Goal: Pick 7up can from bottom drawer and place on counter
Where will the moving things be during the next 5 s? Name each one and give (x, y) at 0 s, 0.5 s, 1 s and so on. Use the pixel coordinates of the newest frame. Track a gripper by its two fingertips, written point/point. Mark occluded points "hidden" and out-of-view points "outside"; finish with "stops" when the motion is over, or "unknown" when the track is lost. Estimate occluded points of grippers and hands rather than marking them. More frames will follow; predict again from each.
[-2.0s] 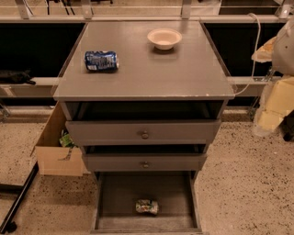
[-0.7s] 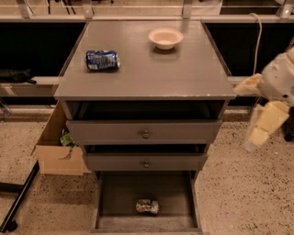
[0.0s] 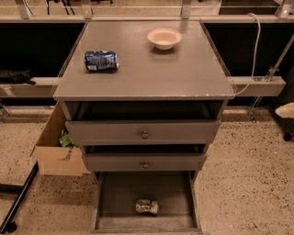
robot gripper: (276, 112)/(292, 170) (269, 119)/(288, 181) (252, 144)/(276, 202) (232, 178)/(261, 227) (223, 190)/(255, 233) (207, 183)/(233, 233) (184, 172)/(201, 229) (176, 168)/(191, 225) (178, 167)/(192, 224) (175, 180)/(185, 229) (173, 193)/(178, 233)

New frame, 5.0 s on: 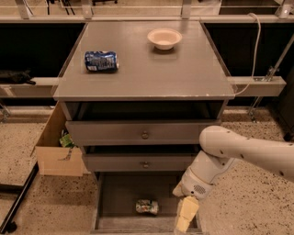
robot gripper: (173, 193)/(178, 233) (175, 191)/(171, 233) (175, 192)/(170, 233) (174, 196)/(171, 233) (170, 203)/(170, 233) (171, 192)/(166, 232) (167, 173)/(162, 222) (168, 176)/(161, 228) (166, 179)/(152, 231) (162, 175)/(145, 224) (159, 171)/(138, 217)

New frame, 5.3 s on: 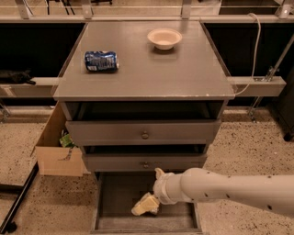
robot gripper: (156, 169)/(133, 212) (169, 177)/(145, 212) (182, 186)/(157, 211) (188, 193)/(164, 211) (172, 190)/(147, 214) (174, 185)/(143, 210) (172, 185)/(139, 209) (167, 186)/(134, 209) (162, 187)/(130, 209) (164, 189)/(134, 209) (166, 191)/(138, 209)

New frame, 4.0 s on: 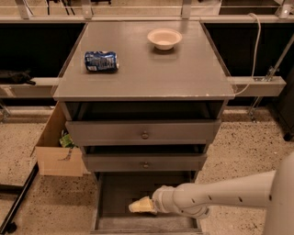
robot gripper: (162, 187)/(130, 209) (164, 189)/(134, 209) (166, 191)/(138, 209) (167, 192)/(143, 207) (168, 188)/(150, 201) (166, 188)/(148, 200) (166, 188)/(147, 200) (167, 185)/(146, 198) (175, 175)/(151, 185) (177, 173)/(152, 189) (179, 172)/(154, 192)

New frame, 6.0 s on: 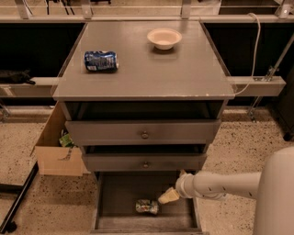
robot gripper: (182, 170)/(159, 201) (176, 172)/(160, 207) (170, 174)/(160, 213) (168, 176)/(160, 217) (164, 175)/(153, 215) (162, 177)/(149, 217) (161, 181)/(148, 221) (158, 181)/(144, 219) (156, 180)/(140, 217) (155, 183)/(141, 221) (153, 184)/(140, 221)

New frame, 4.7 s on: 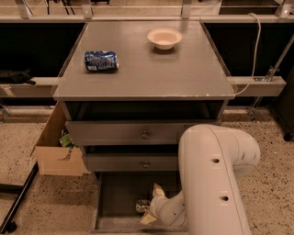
robot gripper: (155, 184)/(142, 223) (153, 184)/(140, 221) (153, 185)/(139, 220) (156, 186)/(142, 221) (159, 188)/(145, 222) (157, 189)/(142, 222) (153, 192)/(137, 222) (151, 195)/(139, 217) (149, 199)/(140, 213) stops

